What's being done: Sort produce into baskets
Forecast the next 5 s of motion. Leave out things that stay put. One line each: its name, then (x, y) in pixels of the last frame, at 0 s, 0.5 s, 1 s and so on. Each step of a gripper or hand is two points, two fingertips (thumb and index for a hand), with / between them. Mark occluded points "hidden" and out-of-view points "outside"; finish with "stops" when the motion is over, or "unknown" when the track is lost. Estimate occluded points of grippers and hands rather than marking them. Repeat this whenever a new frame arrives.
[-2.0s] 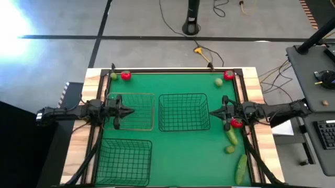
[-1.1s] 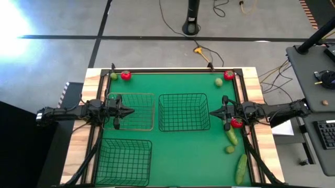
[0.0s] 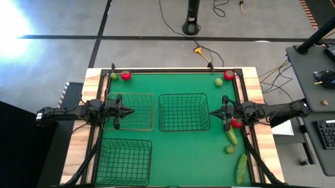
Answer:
human hand: outside outside outside outside outside outside (118, 185)/(102, 183) (120, 184)/(103, 181) (119, 181)/(102, 178) (123, 177)/(108, 173) (126, 179)/(111, 175)
robot's left gripper: (135, 111)/(135, 111) (134, 109)/(134, 109) (123, 100)/(123, 100) (127, 80)/(127, 80) (131, 60)/(131, 60) (127, 61)/(129, 61) (125, 67)/(133, 70) (122, 71)/(132, 74) (120, 71)/(130, 73) (120, 71)/(131, 72) (120, 75)/(130, 76)

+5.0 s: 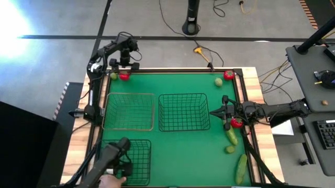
red tomato: (124, 76) (127, 76) (127, 75) (131, 66) (133, 90) (130, 109) (132, 112) stops
robot's left gripper: (120, 75)/(130, 76) (122, 75)/(132, 77) (122, 75)/(131, 77) (126, 64)/(135, 66) (131, 89)/(140, 95) (125, 111)/(134, 115) (128, 111)/(138, 112) stops

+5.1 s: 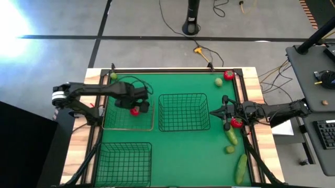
human hand: outside outside outside outside (119, 183)/(99, 183) (119, 180)/(98, 182) (119, 175)/(97, 182) (119, 174)/(95, 184) (118, 171)/(98, 184) (119, 167)/(103, 184) (119, 163)/(108, 184)
robot's left gripper: (131, 108)/(142, 110) (122, 82)/(135, 84) (109, 76)/(120, 76) (117, 72)/(127, 73) (119, 67)/(128, 68) (118, 72)/(127, 73) (114, 72)/(123, 72) (115, 69)/(123, 66) (116, 70)/(123, 65) (117, 74)/(121, 67) (115, 76)/(118, 70)
robot's right gripper: (209, 113)/(209, 113) (209, 113)/(209, 113) (209, 113)/(209, 113) (209, 113)/(209, 113) (209, 113)/(209, 113) (210, 113)/(210, 113) (210, 111)/(210, 111) (210, 111)/(210, 111) (210, 114)/(210, 113) (210, 109)/(210, 105) (210, 106)/(212, 101)

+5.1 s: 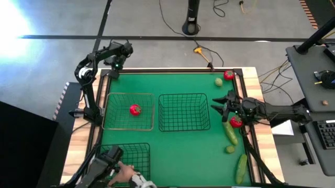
small green lime: hidden hidden hidden (114, 76) (114, 76) (114, 76) (114, 76) (114, 76) (114, 76) (116, 78) (119, 81)
human hand: (119, 162)/(109, 184) (119, 164)/(105, 183) (119, 165)/(101, 183) (119, 168)/(97, 183) (116, 180)/(94, 184) (115, 182)/(100, 178) (114, 180)/(103, 174) (113, 180)/(104, 174) (112, 181)/(104, 175) outside outside
robot's left gripper: (115, 77)/(117, 70) (113, 77)/(115, 70) (111, 75)/(114, 69) (115, 71)/(122, 68) (116, 72)/(125, 72) (114, 71)/(122, 74) (114, 71)/(121, 76) (112, 72)/(120, 77) stops
robot's right gripper: (211, 105)/(212, 100) (211, 101)/(213, 97) (211, 100)/(214, 96) (212, 101)/(214, 97) (212, 102)/(214, 98) (212, 101)/(214, 98) stops

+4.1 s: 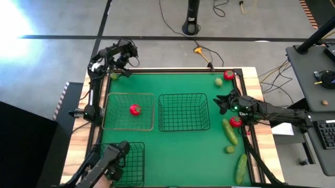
small green lime: (114, 76) (117, 79) (120, 81) (123, 84) (125, 86) stops
robot's left gripper: (111, 72)/(118, 77) (114, 75)/(117, 77) (119, 77)/(119, 77) (118, 78)/(118, 78) (117, 79)/(121, 80) (121, 83)/(128, 84) (123, 83)/(131, 84) (122, 86)/(129, 87) (123, 81)/(130, 82) (128, 89)/(134, 94) (123, 87)/(131, 89)

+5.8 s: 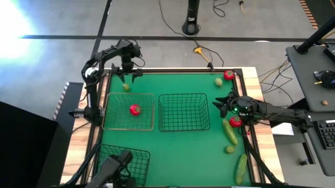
black wire basket: (121, 169) (121, 170) (122, 172) (123, 172) (124, 173) (125, 173) (125, 174) (122, 175) stops
human hand: outside outside outside outside outside outside outside outside (111, 186)/(102, 183) (111, 178)/(99, 174) (110, 174)/(98, 170)
robot's left gripper: (125, 83)/(132, 83) (123, 85)/(131, 85) (121, 84)/(131, 85) (119, 84)/(129, 85) (122, 86)/(131, 88) (125, 84)/(130, 85) (126, 88)/(126, 88) (123, 86)/(123, 86) (121, 79)/(121, 79) (117, 69)/(117, 69) (116, 62)/(116, 62)

